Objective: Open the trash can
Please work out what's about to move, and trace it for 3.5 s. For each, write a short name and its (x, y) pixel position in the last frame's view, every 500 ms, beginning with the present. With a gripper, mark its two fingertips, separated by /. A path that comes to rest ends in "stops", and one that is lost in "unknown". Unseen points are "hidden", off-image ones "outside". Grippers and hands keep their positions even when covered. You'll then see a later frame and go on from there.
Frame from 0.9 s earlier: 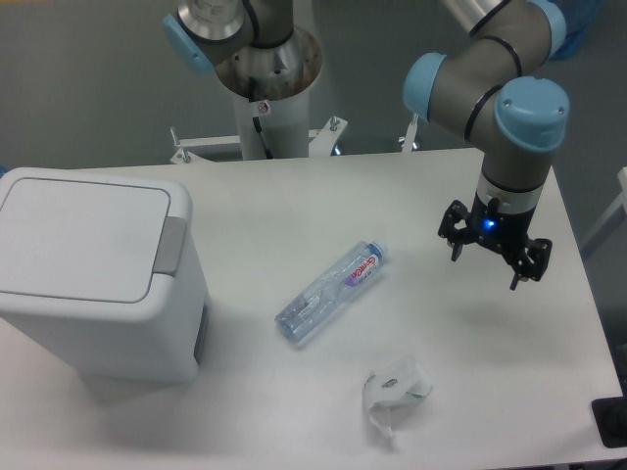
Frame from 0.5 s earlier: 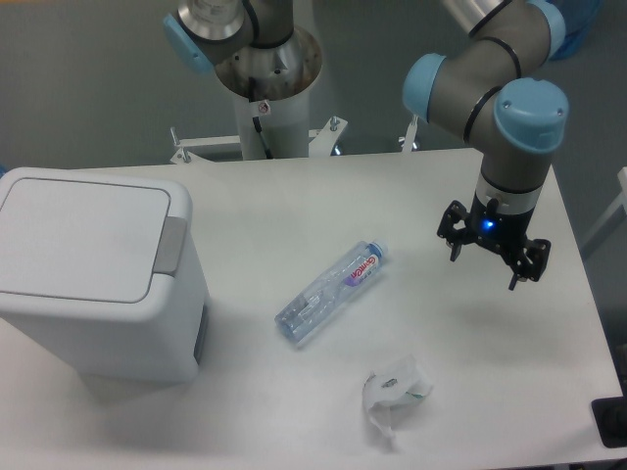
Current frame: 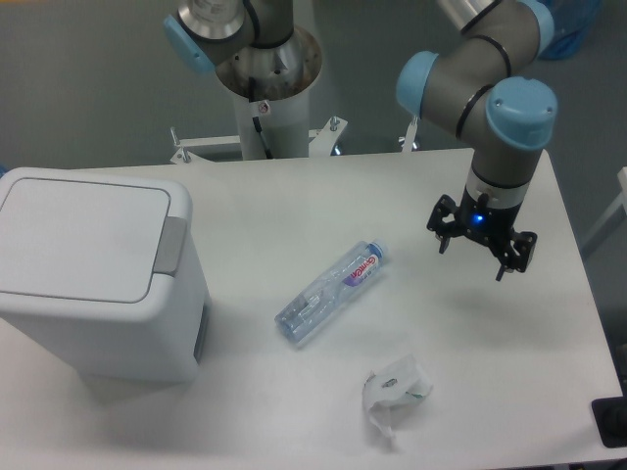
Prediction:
white trash can lid: (80, 239) (80, 239) (80, 239) (80, 239) (80, 239) (62, 221) (35, 213) (6, 208)
gripper: (497, 275)/(445, 250) (464, 282)/(406, 263) (364, 293)/(298, 273) (282, 281)/(211, 253) (249, 276)/(183, 245) (246, 277)/(181, 246) (246, 280)/(180, 250) (305, 279)/(235, 254)

